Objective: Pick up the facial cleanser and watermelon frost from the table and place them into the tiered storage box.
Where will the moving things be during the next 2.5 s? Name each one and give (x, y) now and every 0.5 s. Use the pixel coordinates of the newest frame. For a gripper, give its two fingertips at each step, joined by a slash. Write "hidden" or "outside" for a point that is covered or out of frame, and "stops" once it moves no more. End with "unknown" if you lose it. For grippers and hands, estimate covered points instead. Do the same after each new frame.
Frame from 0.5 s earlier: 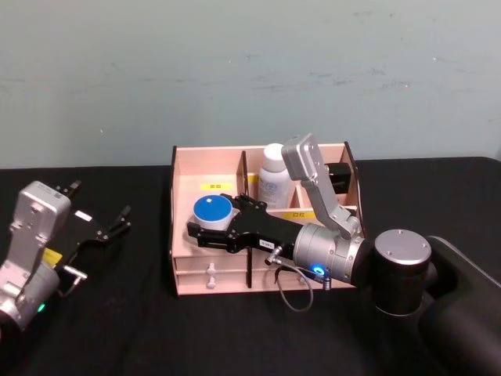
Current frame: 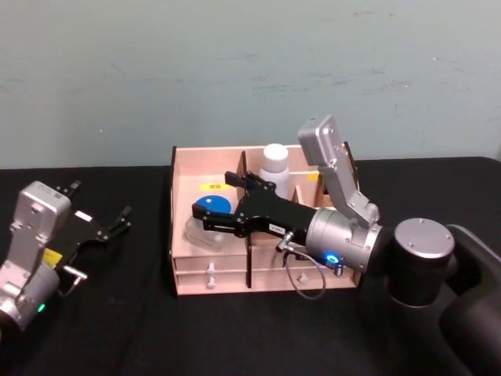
robot's right gripper: (198, 203)/(230, 172) (213, 216)/(246, 179) (310, 226)/(346, 191) (393, 194)/(434, 169) (367, 174)/(408, 153) (336, 164)/(375, 143)

